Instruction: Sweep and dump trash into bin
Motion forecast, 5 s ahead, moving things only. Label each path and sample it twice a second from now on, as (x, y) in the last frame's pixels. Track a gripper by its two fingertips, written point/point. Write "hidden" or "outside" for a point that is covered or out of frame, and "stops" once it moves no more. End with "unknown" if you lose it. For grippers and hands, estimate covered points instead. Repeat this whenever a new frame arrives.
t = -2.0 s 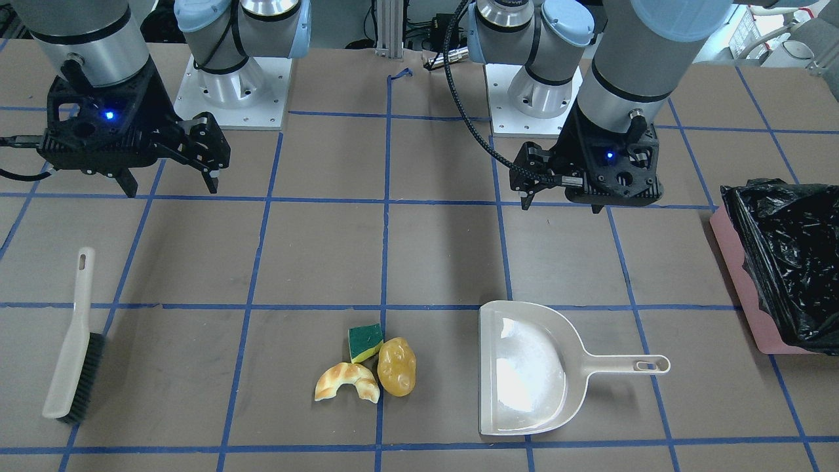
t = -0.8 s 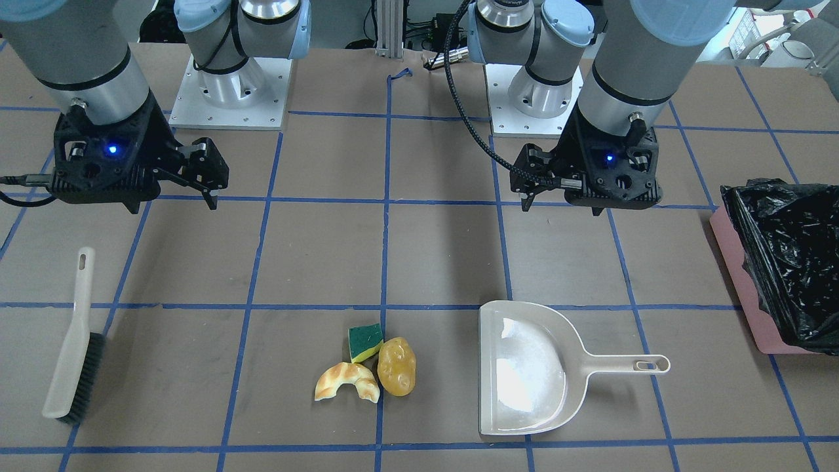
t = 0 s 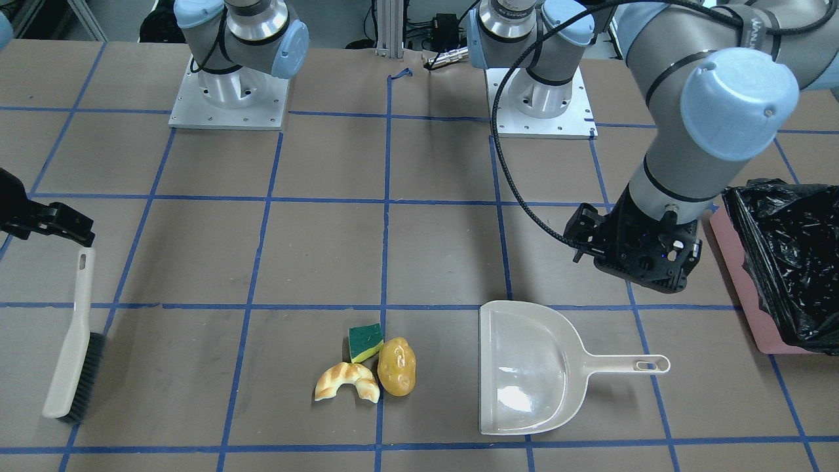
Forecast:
white hand brush: (73, 349) (73, 349) (73, 349) (73, 349) (73, 349) (71, 349) (69, 352) (69, 356) (117, 357) (178, 355) (242, 353)
robot's left gripper: (641, 282)/(579, 260) (665, 329)/(608, 296) (654, 362)/(600, 327) (660, 389)/(615, 345) (656, 389)/(624, 338) (648, 392)/(621, 340) (657, 387)/(631, 337) (646, 387)/(623, 336) (637, 388)/(617, 338) (630, 388)/(613, 343) (624, 389)/(611, 353)
robot's right gripper: (90, 243)/(32, 236) (98, 261)/(48, 257) (113, 264)/(68, 265) (112, 272)/(64, 274) (109, 273)/(66, 275) (99, 276)/(78, 277) (87, 276)/(72, 277) (94, 278)/(78, 278) (140, 278)/(123, 277) (214, 285)/(198, 283) (271, 279)/(256, 277)

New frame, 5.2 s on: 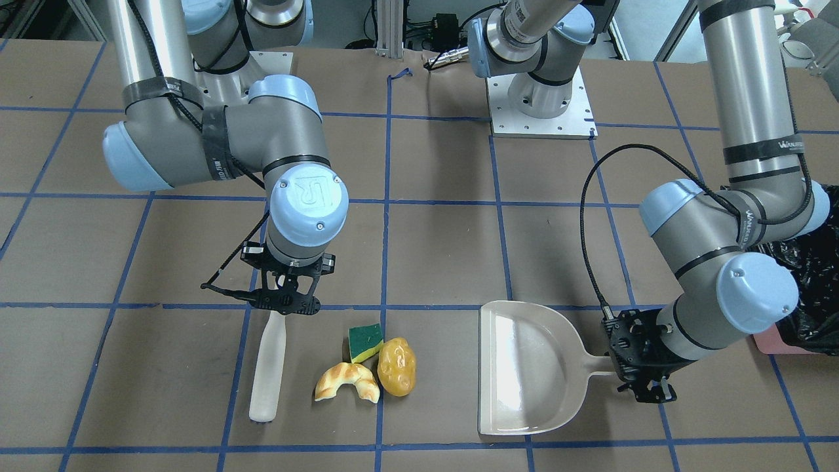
white hand brush: (270, 353) (288, 349) (306, 346) (315, 344) (321, 344) (327, 344) (335, 344) (343, 340) (351, 337) (360, 336) (368, 337)
white dustpan: (545, 367) (546, 379) (548, 390) (546, 386) (544, 380) (543, 380) (543, 380) (542, 378) stops
green and yellow sponge: (366, 342) (366, 342) (366, 342) (366, 342) (366, 342) (368, 341) (371, 341) (377, 340) (382, 340) (388, 340) (396, 342)
yellow potato: (397, 366) (397, 366) (397, 366) (397, 366) (398, 366) (400, 365) (403, 364) (408, 363) (413, 361) (420, 361) (429, 363)
striped croissant: (346, 382) (346, 382) (346, 382) (347, 382) (351, 382) (357, 382) (363, 383) (369, 384) (376, 385) (384, 386) (392, 386)
robot's left gripper: (621, 389)/(609, 356) (616, 385)/(607, 361) (616, 384)/(609, 366) (621, 383)/(615, 365) (615, 376)/(609, 358) stops
robot's right gripper: (290, 273)/(275, 271) (318, 269)/(304, 265) (332, 271)/(318, 267) (342, 272)/(328, 268) (348, 273)/(335, 269) (351, 273)/(337, 270) (363, 273)/(350, 270) (372, 270)/(359, 267) (383, 270)/(371, 265) (393, 267)/(381, 262) (401, 269)/(389, 264)

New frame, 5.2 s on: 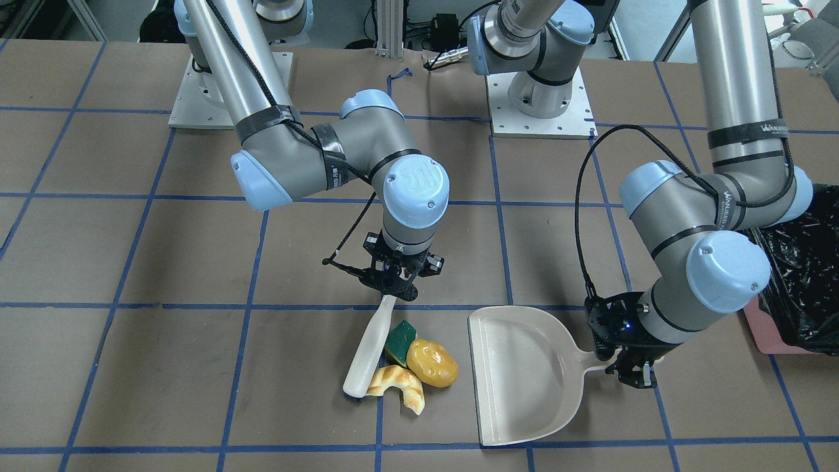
white hand brush: (371, 337) (384, 337) (395, 337) (406, 337) (417, 337) (436, 340) (457, 342) (480, 345) (493, 345) (486, 346) (463, 347)
green and yellow sponge: (400, 342) (412, 342) (423, 343) (433, 344) (444, 345) (459, 348) (478, 349) (501, 350) (514, 347) (506, 351) (483, 362)
yellow potato: (433, 363) (445, 364) (455, 365) (465, 367) (475, 368) (494, 367) (514, 370) (534, 375) (542, 375) stops
striped croissant: (396, 387) (409, 388) (421, 389) (432, 391) (443, 392) (464, 395) (484, 398) (504, 401) (514, 402) stops
robot's right gripper: (406, 272)/(394, 267) (417, 273)/(404, 268) (426, 275)/(414, 271) (430, 276)/(417, 272) (444, 274)/(432, 270) (460, 278)/(447, 274) (477, 279)/(464, 276) (498, 281)/(485, 279) (514, 277)/(501, 276) (517, 275)/(504, 273) (490, 268)/(477, 266)

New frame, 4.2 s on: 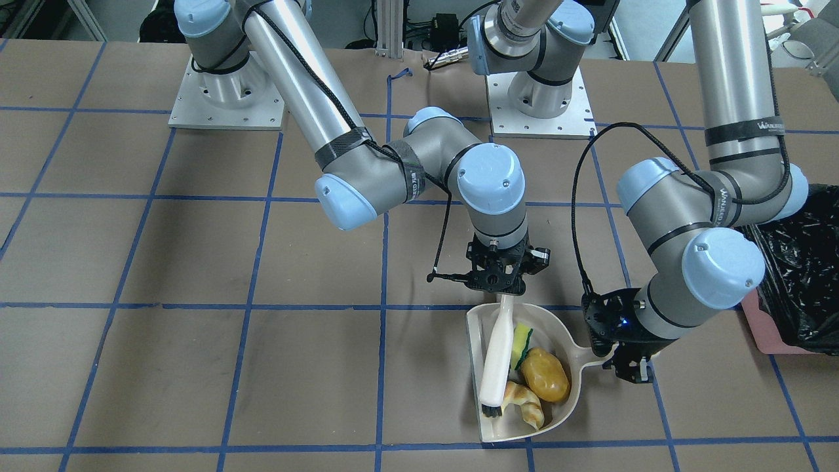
white hand brush: (498, 345) (475, 346) (453, 348) (434, 352) (420, 358) (406, 365) (411, 360) (433, 349) (465, 341) (431, 345) (397, 349)
green and yellow sponge: (519, 345) (495, 356) (472, 368) (458, 374) (457, 374) (457, 374) (456, 374) (460, 373) (479, 371) (492, 359) (506, 347)
robot's right gripper: (518, 276)/(504, 274) (508, 273)/(495, 271) (475, 272)/(461, 269) (469, 276)/(455, 273) (467, 278)/(453, 276) (432, 286)/(417, 284) (424, 284)/(410, 282) (443, 273)/(430, 271) (490, 264)/(477, 262) (509, 257)/(495, 255) (460, 266)/(446, 264)

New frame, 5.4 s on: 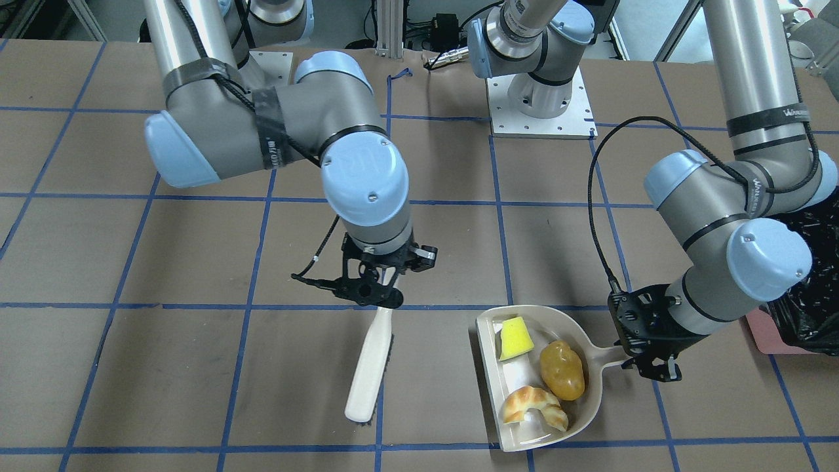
white hand brush: (372, 351) (294, 331) (220, 316) (156, 314) (97, 321) (78, 335) (76, 338) (75, 340) (71, 343) (64, 347) (33, 346)
white dustpan: (552, 374) (618, 349) (696, 318) (792, 276) (838, 239) (838, 237) (838, 237) (838, 236) (820, 254) (791, 281) (694, 325)
green and yellow sponge: (515, 338) (582, 317) (659, 290) (754, 253) (818, 219) (837, 212) (819, 238) (798, 267) hidden hidden hidden
yellow potato: (562, 370) (631, 344) (711, 314) (798, 279) hidden hidden hidden (789, 288) hidden hidden hidden
striped croissant: (535, 406) (606, 382) (690, 352) (792, 309) (838, 273) hidden hidden (809, 312) hidden hidden hidden
robot's left gripper: (624, 366)/(617, 347) (679, 345)/(670, 327) (783, 306)/(772, 287) outside outside outside outside outside outside outside (779, 311)/(767, 292)
robot's right gripper: (406, 268)/(391, 265) (330, 248)/(316, 245) (255, 236)/(240, 234) (185, 235)/(170, 234) (125, 242)/(110, 241) (105, 258)/(90, 257) (103, 266)/(88, 265) (98, 264)/(82, 264) (98, 265)/(82, 265) (103, 264)/(56, 263) (74, 262)/(11, 259)

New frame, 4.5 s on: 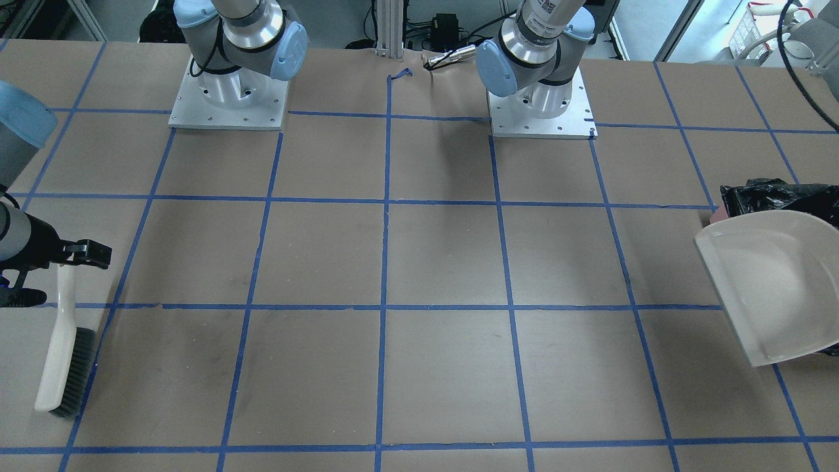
white hand brush: (64, 347) (32, 345) (0, 344) stops
white dustpan: (791, 282) (692, 326) (595, 370) (572, 374) (560, 376) (553, 375) stops
robot's left gripper: outside (775, 313)/(764, 293) (677, 365)/(669, 345) (641, 379)/(636, 359) (636, 383)/(632, 364) (631, 381)/(627, 361) (618, 376)/(615, 357) (621, 377)/(616, 356) (622, 384)/(614, 351) (633, 383)/(623, 349) (644, 348)/(628, 314)
robot's right gripper: (102, 264)/(54, 263) (73, 262)/(10, 259) (50, 231)/outside (74, 203)/outside (172, 191)/(97, 187) (200, 192)/(126, 189) (211, 191)/(139, 190) stops

